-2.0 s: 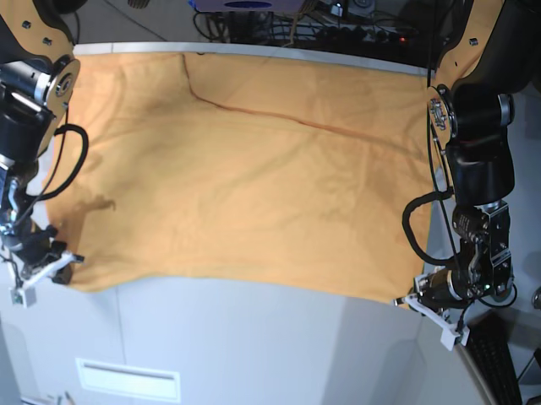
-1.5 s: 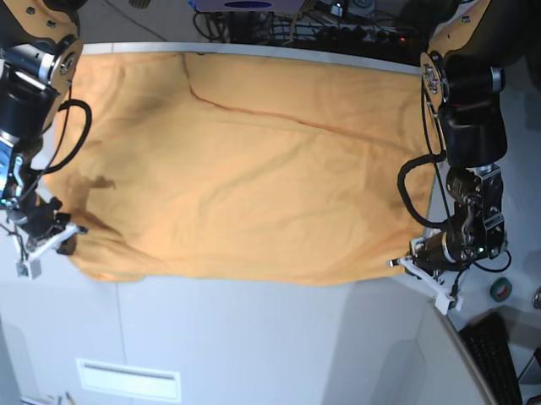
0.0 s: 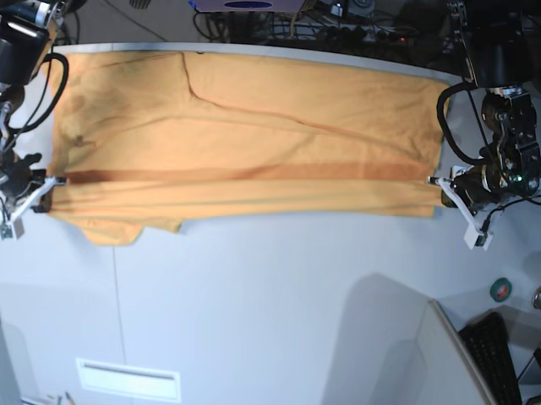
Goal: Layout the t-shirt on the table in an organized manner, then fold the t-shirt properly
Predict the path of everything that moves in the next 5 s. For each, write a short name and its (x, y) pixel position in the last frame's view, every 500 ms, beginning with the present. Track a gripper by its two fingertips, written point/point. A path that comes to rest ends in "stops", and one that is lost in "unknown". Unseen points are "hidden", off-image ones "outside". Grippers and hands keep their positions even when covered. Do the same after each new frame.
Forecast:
orange t-shirt: (245, 137) (249, 132) (252, 128) (252, 128) (252, 128) (252, 128) (251, 128) (251, 126) (250, 119) stops
robot's left gripper: (449, 198)/(448, 197) (450, 181)/(449, 181) (458, 161)/(456, 161) (455, 157)/(454, 157) (456, 158)/(454, 158) (456, 158)/(454, 157) (456, 158)/(455, 157) (462, 157)/(461, 157) (459, 122)/(458, 122) (453, 119)/(452, 119) (455, 122)/(454, 122)
robot's right gripper: (43, 216)/(43, 216) (38, 191)/(37, 191) (45, 162)/(45, 162) (71, 181)/(45, 177) (93, 170)/(70, 167) (93, 160)/(71, 157) (79, 167)/(78, 167) (63, 175)/(62, 175) (60, 150)/(60, 150) (64, 140)/(64, 140) (71, 130)/(71, 130)

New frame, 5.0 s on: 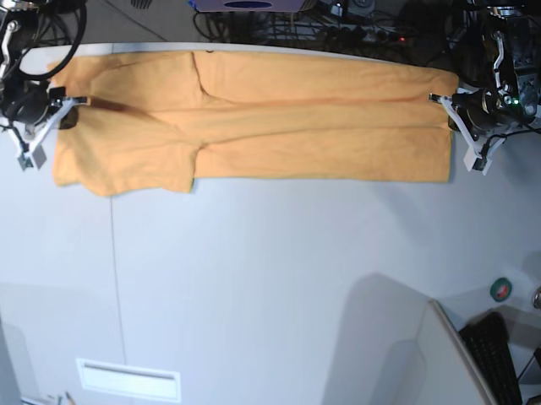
orange t-shirt: (250, 119) (250, 119) (250, 119) (242, 140) (234, 161) (231, 170) stops
robot's left gripper: (455, 122)/(454, 122) (474, 126)/(448, 121) (434, 135)/(433, 135) (403, 162)/(403, 162) (401, 186)/(401, 186) (466, 181)/(466, 181) (469, 171)/(469, 171) stops
robot's right gripper: (71, 130)/(71, 130) (76, 128)/(64, 129) (80, 151)/(80, 151) (97, 155)/(97, 155) (71, 196)/(71, 196) (76, 252)/(52, 248) (91, 239)/(76, 238) (84, 240)/(84, 240) (70, 252)/(53, 248) (76, 237)/(64, 234) (68, 243)/(67, 243)

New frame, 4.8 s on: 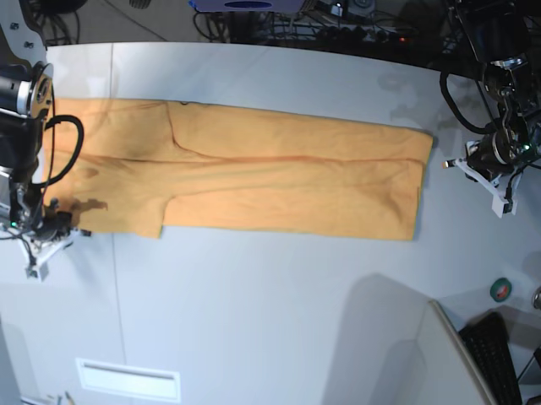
robot's right gripper: (68, 246)/(66, 246) (87, 246)/(64, 240) (76, 241)/(69, 239) (79, 239)/(78, 238) (81, 217)/(79, 217) (83, 181)/(82, 181) (83, 183)/(65, 178) (88, 163)/(88, 163) (85, 223)/(85, 223) (133, 181)/(133, 181) (98, 224)/(98, 224)

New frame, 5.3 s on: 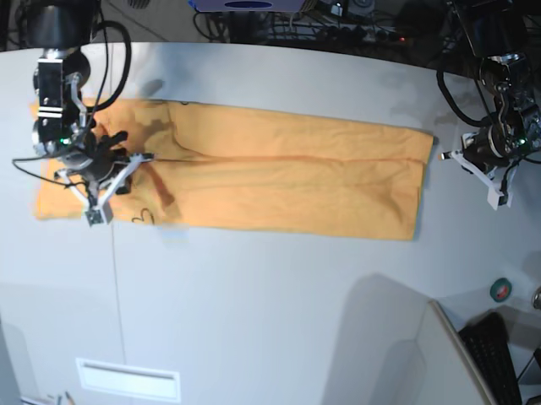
orange t-shirt: (227, 169) (227, 169) (227, 169) (227, 169) (227, 172) (227, 177) (228, 177) (228, 176) (228, 176) (242, 178) (257, 180)
robot's left gripper: (464, 162)/(464, 162) (464, 162)/(464, 162) (464, 162)/(464, 162) (435, 168)/(434, 168) (409, 171)/(409, 171) (406, 193)/(405, 193) (407, 191)/(407, 191) (467, 201)/(443, 208) (433, 192)/(402, 197) (414, 191)/(412, 191) (433, 209)/(430, 209)
robot's right gripper: (128, 196)/(128, 196) (135, 201)/(135, 201) (150, 214)/(150, 214) (81, 213)/(81, 213) (61, 177)/(61, 177) (49, 218)/(49, 218) (36, 223)/(36, 223) (45, 219)/(45, 219) (47, 213)/(47, 213) (48, 207)/(48, 207) (49, 200)/(49, 200)

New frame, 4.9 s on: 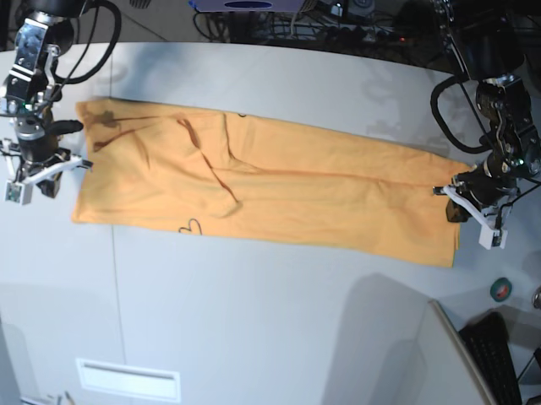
orange t-shirt: (264, 181) (232, 176) (225, 176) stops
robot's left gripper: (452, 214)/(449, 214) (346, 200)/(342, 199) (291, 183)/(287, 182) (279, 189)/(276, 187) (266, 184)/(263, 182) (266, 185)/(263, 184) (266, 185)/(262, 183) (245, 183)/(207, 157) (294, 213)/(293, 212) (324, 197)/(324, 197) (354, 205)/(354, 205)
robot's right gripper: (49, 200)/(49, 200) (48, 201)/(48, 201) (48, 201)/(48, 201) (49, 200)/(48, 200) (48, 201)/(48, 201) (48, 201)/(48, 200) (49, 201)/(48, 201) (49, 201)/(49, 201) (54, 199)/(53, 199) (53, 198)/(53, 198) (83, 202)/(74, 197)

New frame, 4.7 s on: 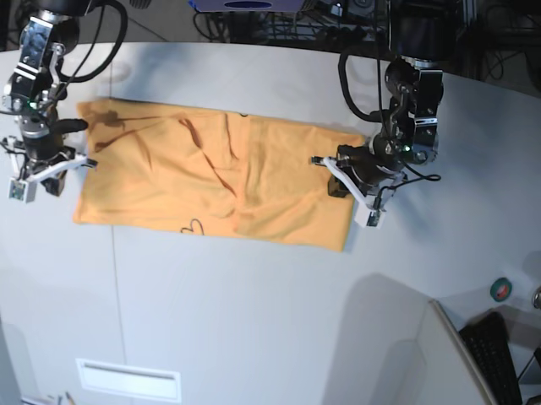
orange t-shirt: (221, 175) (223, 175) (225, 175) (226, 175) (225, 176) (219, 179) (221, 185) (223, 192) (227, 196) (232, 197) (233, 197)
robot's left gripper: (335, 190)/(335, 190) (396, 209)/(396, 209) (421, 192)/(421, 192) (386, 198)/(386, 198) (368, 197)/(367, 197) (341, 202)/(341, 202) (313, 210)/(313, 210) (294, 205)/(294, 205) stops
robot's right gripper: (53, 198)/(53, 198) (88, 207)/(65, 192) (107, 177)/(86, 163) (135, 175)/(113, 165) (140, 170)/(124, 163) (118, 175)/(117, 174) (126, 202)/(123, 202) (195, 231)/(192, 231) (230, 220)/(227, 221) (253, 213)/(250, 214) (259, 213)/(255, 214)

